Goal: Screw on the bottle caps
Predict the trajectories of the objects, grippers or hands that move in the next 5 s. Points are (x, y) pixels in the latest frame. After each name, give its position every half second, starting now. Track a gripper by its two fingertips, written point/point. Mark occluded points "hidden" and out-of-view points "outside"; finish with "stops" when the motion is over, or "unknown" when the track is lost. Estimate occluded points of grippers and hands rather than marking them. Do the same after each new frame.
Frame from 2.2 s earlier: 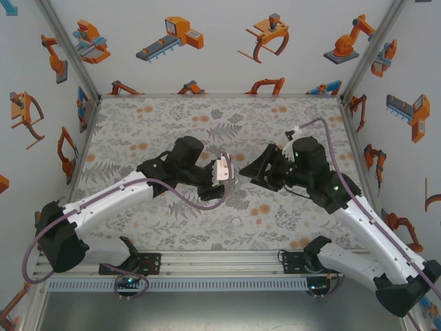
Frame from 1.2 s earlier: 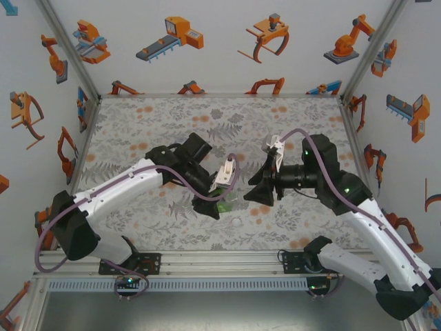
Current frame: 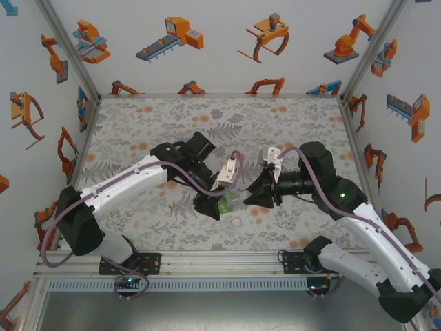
green-label bottle: (232, 201) (226, 190) (226, 190) (227, 191) (227, 191) (227, 191) (225, 187) (223, 182) (223, 177) (231, 172) (246, 166)
robot's left gripper: (233, 203)/(228, 214) (231, 186)/(230, 199) (232, 171)/(234, 185) (231, 181)/(230, 195) (229, 185)/(228, 199) (229, 185)/(228, 199) (228, 181)/(228, 195) (230, 173)/(232, 186) (231, 169)/(234, 182) (231, 169)/(234, 182) (223, 157)/(232, 183)
robot's right gripper: (242, 191)/(243, 183) (245, 169)/(250, 172) (245, 156)/(254, 160) (243, 179)/(247, 164) (238, 182)/(239, 168) (236, 183)/(237, 172) (235, 173)/(238, 165) (244, 156)/(250, 159) (240, 152)/(249, 158) (240, 151)/(247, 155) (251, 148)/(259, 150)

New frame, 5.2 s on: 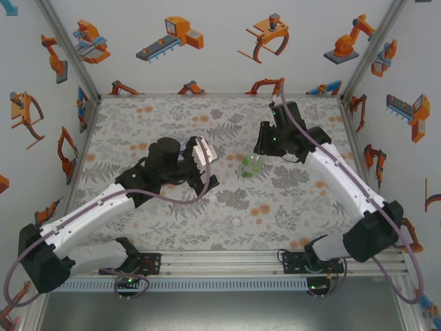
green-label bottle: (252, 164) (258, 156) (264, 148) (267, 143) (267, 143) (267, 143) (267, 143) (267, 143) (267, 143) (267, 143) hidden
clear plastic bottle: hidden hidden hidden (204, 175) (204, 175) (204, 175) (202, 172) (204, 169) (223, 158) (245, 165) (245, 171)
robot's left gripper: (213, 151)/(224, 176) (188, 143)/(209, 158) (185, 144)/(207, 152) (181, 143)/(204, 149) (176, 146)/(200, 148) (150, 153)/(174, 148) (141, 159)/(166, 152) (140, 160)/(164, 154) (176, 146)/(193, 151) (223, 150)/(225, 169) (246, 165)/(238, 187)
robot's right gripper: (257, 138)/(266, 139) (266, 120)/(274, 120) (265, 120)/(276, 120) (264, 115)/(277, 115) (224, 150)/(236, 145) (198, 166)/(213, 157) (189, 167)/(204, 158) (189, 164)/(201, 157) (212, 150)/(224, 140) (230, 167)/(237, 153) (231, 179)/(234, 162)

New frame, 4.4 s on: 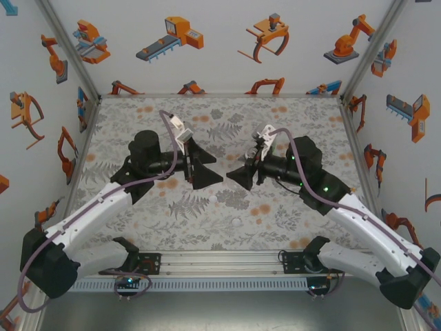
clear plastic bottle: (245, 163) (245, 172) (245, 170) (245, 170) (235, 163) (219, 151) (198, 137) (191, 144) stops
robot's left gripper: (215, 150)/(220, 166) (244, 162)/(236, 184) (249, 173)/(239, 193) (249, 173)/(240, 190) (250, 174)/(242, 188) (241, 169)/(239, 183) (195, 138)/(202, 150) (182, 150)/(191, 161) stops
robot's right gripper: (228, 163)/(237, 150) (231, 177)/(235, 160) (230, 175)/(233, 157) (232, 175)/(234, 155) (232, 176)/(233, 156) (236, 168)/(244, 145) (229, 161)/(238, 152) (229, 189)/(238, 188) (230, 202)/(242, 201) (226, 210)/(237, 209) (228, 213)/(238, 211)

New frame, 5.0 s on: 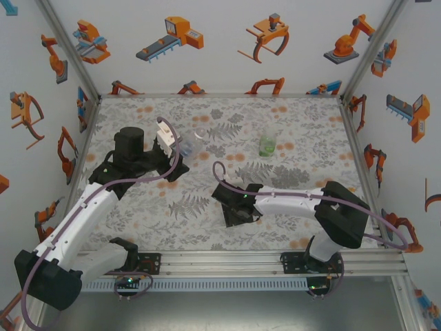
robot's right gripper: (228, 213)/(238, 211) (230, 212)/(237, 211) (235, 195)/(243, 194) (236, 186)/(243, 185) (234, 186)/(243, 184) (233, 184)/(242, 183) (233, 185)/(242, 184) (234, 189)/(242, 188) (231, 185)/(241, 184) stops

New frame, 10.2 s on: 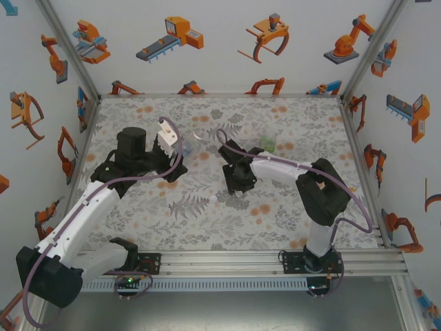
clear plastic bottle: (188, 147) (188, 147) (190, 143) (192, 139) (192, 139) (185, 141) stops
robot's left gripper: (180, 149)/(190, 159) (181, 149)/(190, 160) (191, 145)/(200, 153) (192, 147)/(200, 153) (184, 143)/(194, 151) (178, 144)/(188, 153) stops
robot's right gripper: (230, 183)/(240, 181) (230, 184)/(234, 183) (236, 186)/(240, 189) (249, 183)/(257, 186) (235, 181)/(245, 179) (228, 184)/(236, 180) (227, 186)/(235, 182) (229, 188)/(237, 184) stops

